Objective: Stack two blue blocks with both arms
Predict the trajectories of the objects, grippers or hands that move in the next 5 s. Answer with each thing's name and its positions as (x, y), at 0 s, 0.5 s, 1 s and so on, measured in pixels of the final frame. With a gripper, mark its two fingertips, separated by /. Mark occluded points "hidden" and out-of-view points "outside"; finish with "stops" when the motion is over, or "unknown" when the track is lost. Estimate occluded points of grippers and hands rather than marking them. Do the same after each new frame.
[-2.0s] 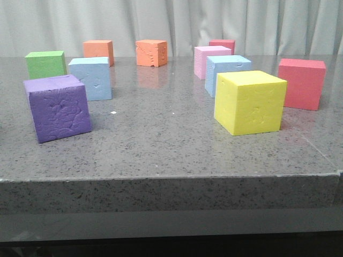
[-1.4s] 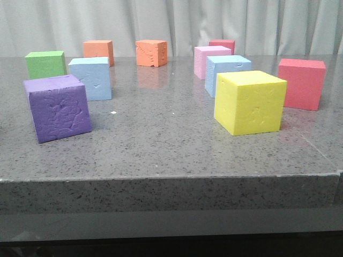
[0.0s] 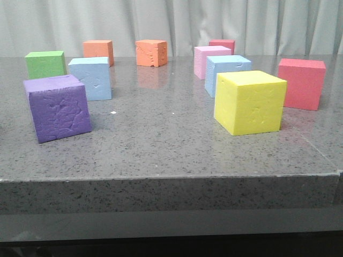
robot's right gripper: outside outside outside outside outside outside outside outside (210, 12)/(246, 22) (203, 34)/(238, 43) (204, 54)/(235, 61)

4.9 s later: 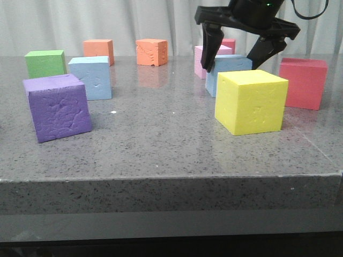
light blue foam block: (228, 76) (198, 66) (172, 60) (164, 71) (156, 83) (155, 85) stops
robot's right gripper: (202, 52)/(236, 60) (196, 35)/(224, 43) (138, 39)/(171, 48) (123, 51)/(157, 59) (114, 24)/(156, 36) outside outside outside outside outside outside

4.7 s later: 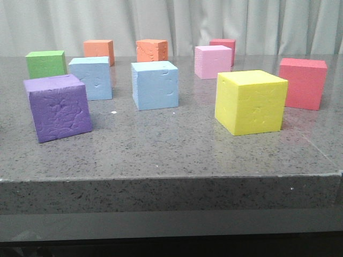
light blue foam block: (91, 79) (91, 79) (91, 79) (91, 79) (91, 79) (93, 77) (118, 26) (152, 22) (153, 37) (149, 45) (148, 46)
robot's left gripper: outside outside outside (81, 28)/(120, 21) (83, 48)/(122, 42) (90, 40)/(114, 36) outside outside outside (142, 5)/outside (136, 7)/outside

